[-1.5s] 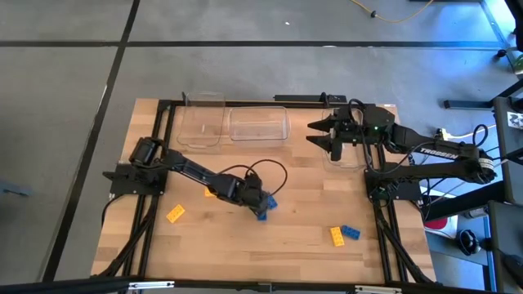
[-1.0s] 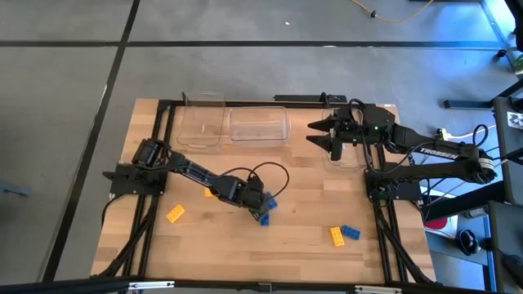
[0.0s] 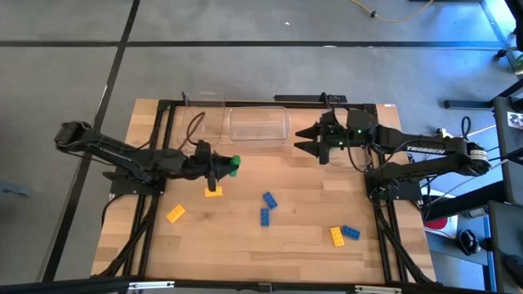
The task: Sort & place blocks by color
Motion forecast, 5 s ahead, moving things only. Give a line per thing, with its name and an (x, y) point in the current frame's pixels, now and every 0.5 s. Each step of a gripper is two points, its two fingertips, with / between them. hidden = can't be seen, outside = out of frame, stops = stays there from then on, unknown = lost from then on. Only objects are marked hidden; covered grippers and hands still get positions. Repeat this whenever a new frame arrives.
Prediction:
green block: (235, 166) (235, 159) (235, 152) (243, 149) (258, 150) (271, 152) (271, 154) (272, 154) (309, 143) (330, 144) hidden
robot's left gripper: (237, 161)/(239, 165) (238, 153)/(239, 158) (237, 147)/(238, 152) (247, 145)/(246, 150) (269, 147)/(268, 152) (275, 151)/(274, 156) (275, 153)/(274, 158) (275, 153)/(275, 159) (252, 137)/(251, 147) (229, 129)/(230, 140) (228, 126)/(230, 137)
robot's right gripper: (294, 145)/(295, 135) (287, 157)/(288, 147) (286, 160)/(286, 149) (287, 164)/(285, 154) (271, 181)/(269, 170) (267, 167)/(267, 156) (267, 163)/(267, 153) (267, 161)/(267, 156) (304, 149)/(306, 143) (335, 146)/(340, 142) (344, 151)/(350, 148)

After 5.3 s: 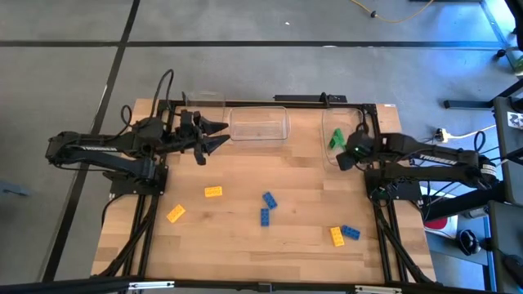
robot's left gripper: (228, 125)/(230, 135) (228, 125)/(230, 136) (223, 132)/(221, 143) (216, 124)/(213, 137) (224, 130)/(225, 140) (184, 207)/(192, 216) (169, 210)/(178, 219) (169, 210)/(178, 218) (181, 213)/(190, 220) stops
robot's right gripper: (346, 157)/(351, 155) (343, 158)/(352, 156) (327, 141)/(337, 139) (310, 120)/(312, 114) (306, 133)/(305, 122) (305, 134)/(304, 122) (305, 129)/(305, 118) stops

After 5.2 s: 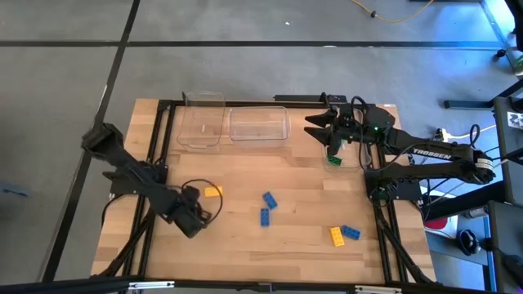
yellow block: hidden (223, 173) (254, 139) (255, 140) hidden hidden (200, 131) (206, 129) (217, 128) stops
robot's left gripper: (192, 212)/(198, 215) (225, 155)/(228, 160) (257, 135)/(258, 141) (258, 135)/(259, 141) (215, 103)/(220, 108) (203, 129)/(207, 133) (201, 128)/(207, 134) (203, 116)/(211, 123) (209, 115)/(218, 118) (220, 109)/(228, 115) (227, 143)/(229, 153)
robot's right gripper: (304, 129)/(305, 119) (298, 144)/(297, 133) (278, 162)/(277, 151) (280, 160)/(278, 150) (280, 157)/(279, 146) stops

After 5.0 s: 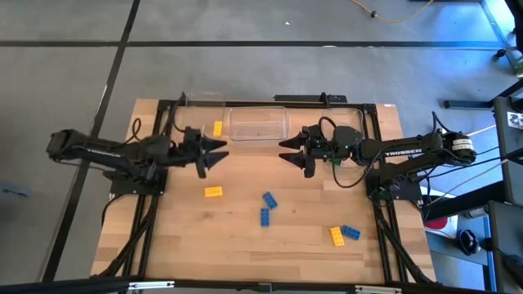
yellow block: (213, 191) (213, 191) (213, 191) (213, 191) (213, 191) (214, 191) (215, 188) (219, 169) (221, 157) stops
robot's left gripper: (227, 143)/(229, 153) (231, 155)/(233, 166) (217, 180)/(219, 192) (214, 183)/(215, 197) (213, 183)/(213, 196) (211, 186)/(211, 198) (210, 190)/(211, 196) (221, 166)/(223, 172) (223, 157)/(224, 163) stops

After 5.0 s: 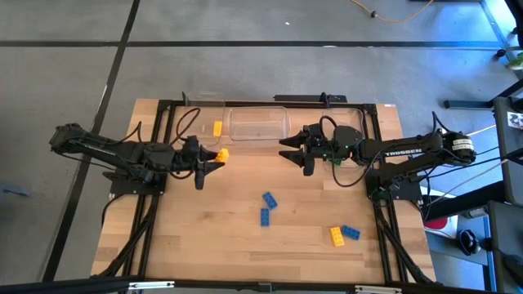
yellow block: (221, 156) (221, 156) (218, 153) (216, 150) (216, 150) (216, 151) (215, 131) (206, 108) (202, 110) hidden (202, 131)
robot's left gripper: (223, 157)/(224, 163) (223, 156)/(225, 163) (219, 152)/(221, 159) (219, 151)/(220, 157) (219, 151)/(220, 157) (219, 152)/(220, 158) (219, 129)/(221, 135) (203, 110)/(207, 114) (197, 120)/(203, 122) (199, 128)/(205, 129) (198, 133)/(205, 133)

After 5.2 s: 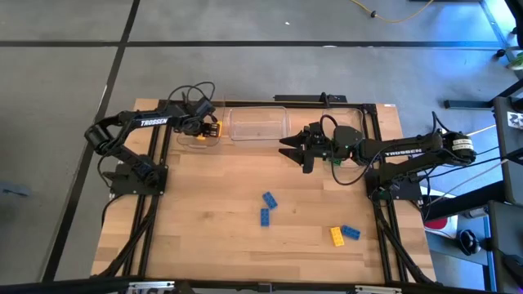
robot's left gripper: (199, 133)/(206, 133) (198, 133)/(208, 134) (200, 132)/(211, 133) (207, 113)/(218, 115) (218, 97)/(227, 102) (220, 118)/(222, 129) (223, 136)/(222, 148) stops
robot's right gripper: (279, 150)/(280, 141) (279, 150)/(280, 141) (279, 150)/(280, 141) (279, 150)/(280, 141) (279, 150)/(280, 141) (279, 150)/(280, 141) (279, 150)/(280, 141) (279, 150)/(280, 141) (280, 158)/(279, 145) (291, 192)/(290, 182) (335, 234)/(345, 230)

